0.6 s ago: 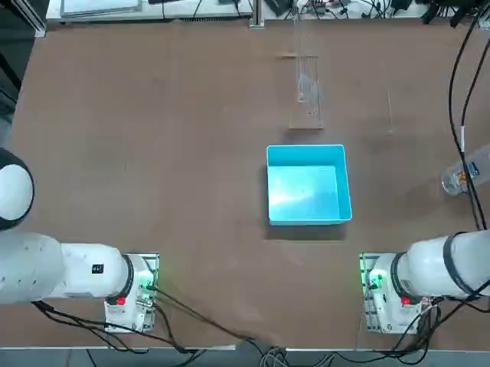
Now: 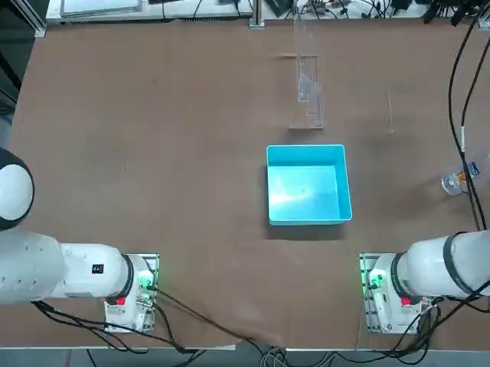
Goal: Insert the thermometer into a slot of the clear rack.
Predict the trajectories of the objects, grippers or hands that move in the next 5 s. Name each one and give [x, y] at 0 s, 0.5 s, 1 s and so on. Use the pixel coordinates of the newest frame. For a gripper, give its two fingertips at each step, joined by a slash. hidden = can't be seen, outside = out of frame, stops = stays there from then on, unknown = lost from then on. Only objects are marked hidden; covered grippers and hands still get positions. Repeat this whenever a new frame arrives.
thin glass thermometer: [390, 112] [390, 112] [390, 112] [390, 112] [390, 112] [390, 112] [390, 112] [389, 112] [388, 109] [386, 90] [374, 72]
right gripper: [425, 23]/[452, 25] [411, 46]/[435, 46] [396, 73]/[417, 73] [385, 92]/[404, 93] [381, 102]/[398, 103] [380, 106]/[395, 108] [381, 109]/[393, 110] [383, 111]/[391, 112] [383, 106]/[389, 107] [381, 86]/[387, 88] [369, 68]/[376, 68]

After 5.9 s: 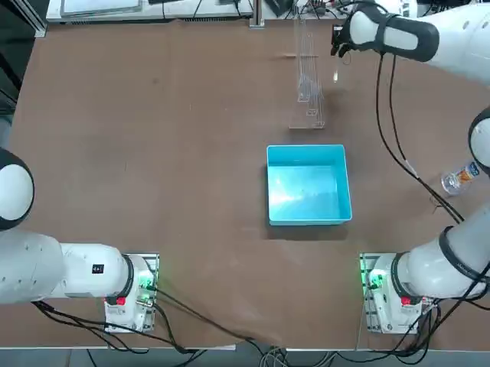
thin glass thermometer: [337, 60] [322, 65] [318, 70] [315, 75] [315, 77] stops
right gripper: [333, 55]/[340, 57] [318, 59]/[325, 61] [315, 63]/[322, 65] [312, 68]/[319, 70] [312, 68]/[320, 71] [314, 65]/[327, 68] [316, 61]/[333, 66] outside outside outside outside

